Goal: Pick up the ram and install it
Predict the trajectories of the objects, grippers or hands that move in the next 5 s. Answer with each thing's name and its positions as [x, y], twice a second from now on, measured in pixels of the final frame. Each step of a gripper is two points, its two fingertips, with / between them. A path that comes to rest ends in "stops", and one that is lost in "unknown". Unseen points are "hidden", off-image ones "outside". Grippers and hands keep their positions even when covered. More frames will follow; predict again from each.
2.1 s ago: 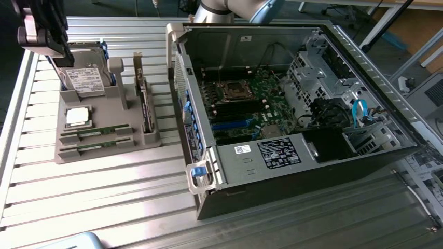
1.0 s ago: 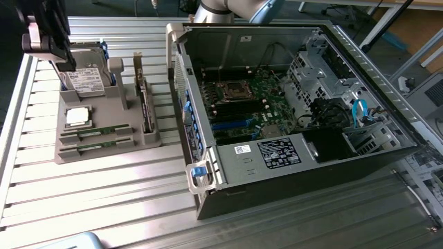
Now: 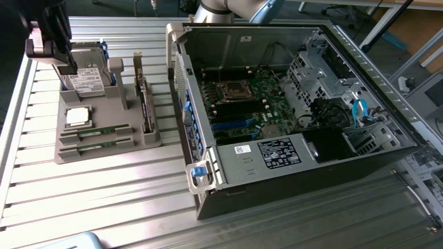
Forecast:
gripper: [69, 69]/[69, 70] [70, 71]/[70, 71] [71, 73]/[71, 73] [72, 75]/[72, 75] [72, 75]/[72, 75] [72, 75]/[72, 76] [72, 75]/[72, 76] [72, 73]/[72, 78] stops

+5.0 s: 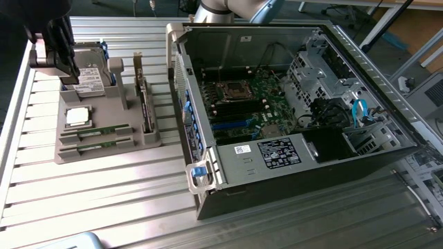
gripper: [72, 74]/[72, 80] [72, 76]/[71, 82] [72, 77]/[71, 84] [72, 78]/[71, 84] [72, 79]/[71, 85] [73, 81]/[72, 87] [74, 83]/[73, 89] [75, 85]/[74, 91] [76, 87]/[75, 93] [77, 89]/[76, 95] [78, 91]/[77, 97]

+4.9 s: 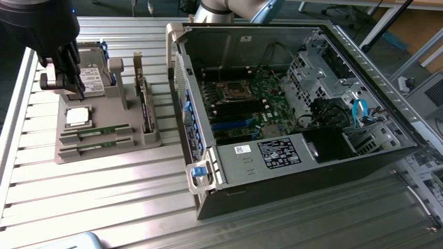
gripper: [77, 91]/[77, 97] [78, 93]/[78, 99] [80, 96]/[79, 102] [81, 98]/[80, 104] [82, 100]/[81, 106] [82, 102]/[82, 108] [83, 103]/[83, 109] [84, 105]/[83, 111] [84, 106]/[84, 113] [85, 108]/[85, 114] [86, 110]/[86, 116]

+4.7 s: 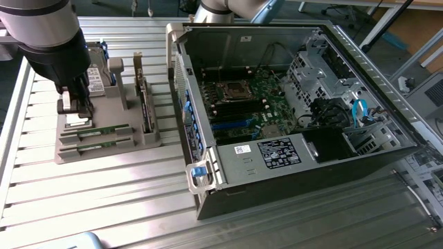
gripper: [86, 109]/[85, 115] [86, 111]/[86, 117] [87, 112]/[87, 118] [88, 114]/[87, 120] [88, 115]/[88, 121] [88, 115]/[88, 121] [88, 117]/[88, 123] [88, 120]/[87, 126] [88, 123]/[87, 130] stops

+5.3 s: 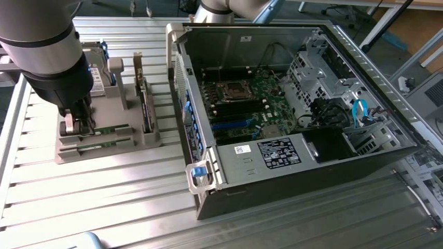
gripper: [87, 126]/[87, 133] [88, 128]/[88, 134] [89, 129]/[88, 135] [89, 131]/[89, 137] [90, 132]/[90, 138] [91, 134]/[90, 140] stops

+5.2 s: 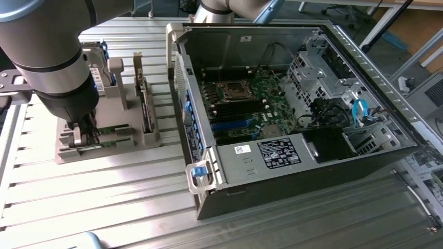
gripper: [92, 137]/[92, 143] [92, 137]/[92, 143] [92, 137]/[92, 143] [92, 137]/[92, 143] [92, 137]/[92, 143] [92, 137]/[92, 143] [94, 137]/[94, 143] [97, 137]/[97, 143] [100, 136]/[100, 143] stops

